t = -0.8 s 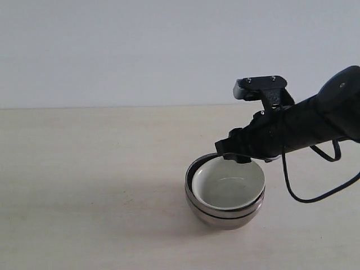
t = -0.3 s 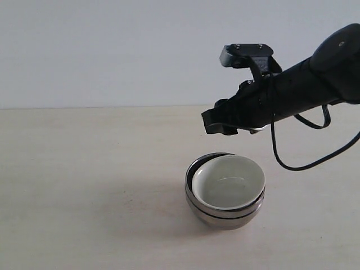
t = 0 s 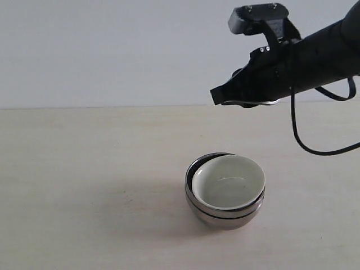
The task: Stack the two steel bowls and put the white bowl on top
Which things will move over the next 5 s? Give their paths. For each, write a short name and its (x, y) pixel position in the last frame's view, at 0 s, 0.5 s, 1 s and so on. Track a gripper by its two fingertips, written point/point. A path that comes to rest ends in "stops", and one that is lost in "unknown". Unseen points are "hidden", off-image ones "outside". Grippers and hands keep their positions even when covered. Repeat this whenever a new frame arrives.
robot's right gripper: (220, 99)/(223, 98) (281, 141)/(281, 141) (257, 183)/(257, 183) (253, 183)/(253, 183) (248, 168)/(248, 168) (249, 183)/(249, 183) (256, 196)/(256, 196) (247, 184)/(247, 184) (206, 148)/(206, 148) (194, 158)/(194, 158) (201, 138)/(201, 137)

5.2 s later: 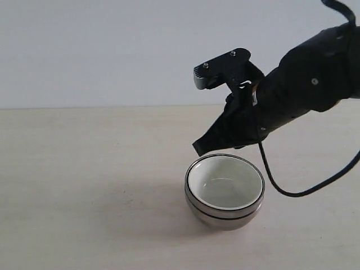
robot's right gripper: (220, 139)/(221, 139) (251, 102)/(251, 102) outside outside outside outside outside outside outside outside outside

